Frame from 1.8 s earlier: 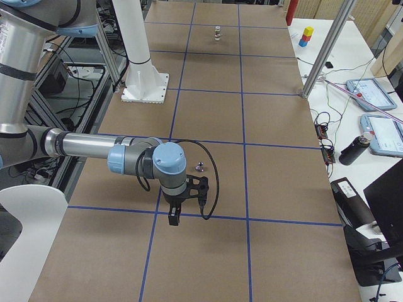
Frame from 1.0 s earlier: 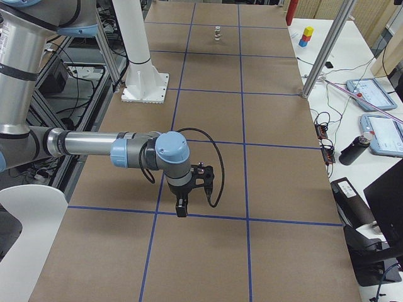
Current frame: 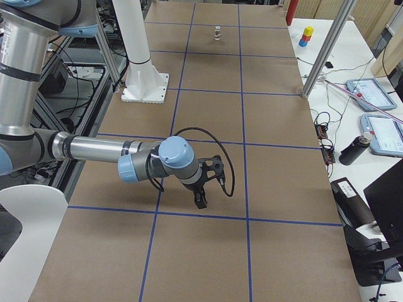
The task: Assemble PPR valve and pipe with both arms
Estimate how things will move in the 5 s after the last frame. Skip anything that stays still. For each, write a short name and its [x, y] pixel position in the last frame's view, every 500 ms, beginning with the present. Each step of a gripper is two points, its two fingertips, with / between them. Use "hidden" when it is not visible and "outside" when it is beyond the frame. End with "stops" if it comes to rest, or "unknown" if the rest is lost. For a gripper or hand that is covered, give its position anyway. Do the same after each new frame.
white PPR valve: [218, 33] [218, 33] [218, 33] [218, 33] [218, 33] [218, 33] [218, 33] [219, 33] [218, 47] [215, 63] [211, 75]
robot's left gripper: outside [221, 6]/[216, 9] [221, 19]/[216, 23] [219, 27]/[214, 32] [220, 30]/[215, 35] [219, 32]/[215, 36] [218, 33]/[216, 36] [220, 32]/[218, 34] [221, 44]/[220, 46] [213, 62]/[214, 65] [210, 75]/[212, 79]

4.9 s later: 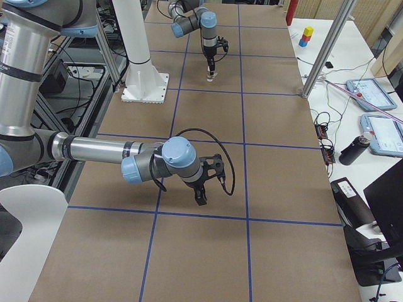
white PPR valve: [210, 74] [212, 79] [213, 83] stops
robot's left gripper: [210, 73]/[211, 77] [212, 81]/[214, 85] [213, 83]/[214, 87] [213, 83]/[214, 87] [213, 82]/[215, 87] [214, 75]/[216, 83] [213, 49]/[211, 57] [221, 19]/[216, 27] outside/[220, 1] outside outside
robot's right gripper: [201, 177]/[205, 199] [201, 177]/[205, 199] [201, 177]/[205, 199] [201, 177]/[205, 199] [201, 177]/[205, 199] [201, 177]/[205, 199] [202, 173]/[205, 195] [205, 158]/[207, 179] [207, 151]/[207, 169] [206, 151]/[208, 167] [204, 153]/[205, 168]

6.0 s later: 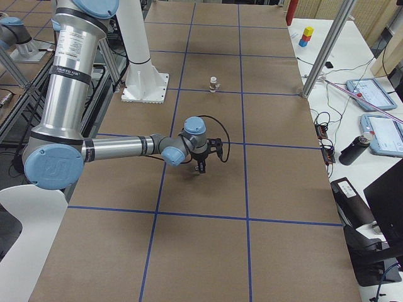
small chrome pipe fitting: [200, 167] [200, 167] [200, 167] [202, 151] [208, 121] [213, 91] [214, 82] [214, 78] [214, 74] stops
robot's right gripper: [202, 164]/[203, 173] [202, 163]/[203, 171] [201, 164]/[202, 169] [202, 158]/[203, 162] [214, 133]/[215, 137] [217, 88]/[217, 92] [218, 68]/[217, 71] [218, 67]/[217, 69] [216, 71]/[215, 74] stops

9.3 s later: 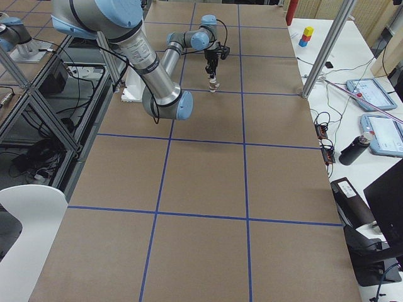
robot's right gripper: [214, 76]/[212, 79] [214, 76]/[212, 79] [215, 76]/[213, 79] [216, 75]/[213, 80] [217, 75]/[214, 80] [220, 69]/[216, 77] [229, 68]/[225, 78] [238, 89]/[238, 101] [233, 125]/[237, 139] [214, 170]/[218, 188] [189, 205]/[188, 227]

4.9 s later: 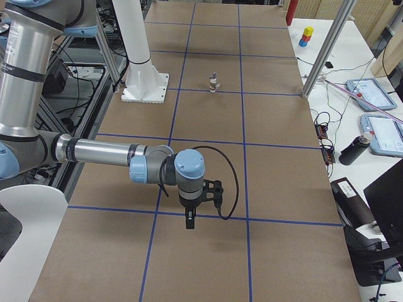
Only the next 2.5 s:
robot's right gripper: [192, 203]/[191, 225] [184, 210]/[181, 232] [179, 211]/[176, 234] [179, 210]/[176, 232] [180, 202]/[177, 225] [178, 194]/[174, 216]

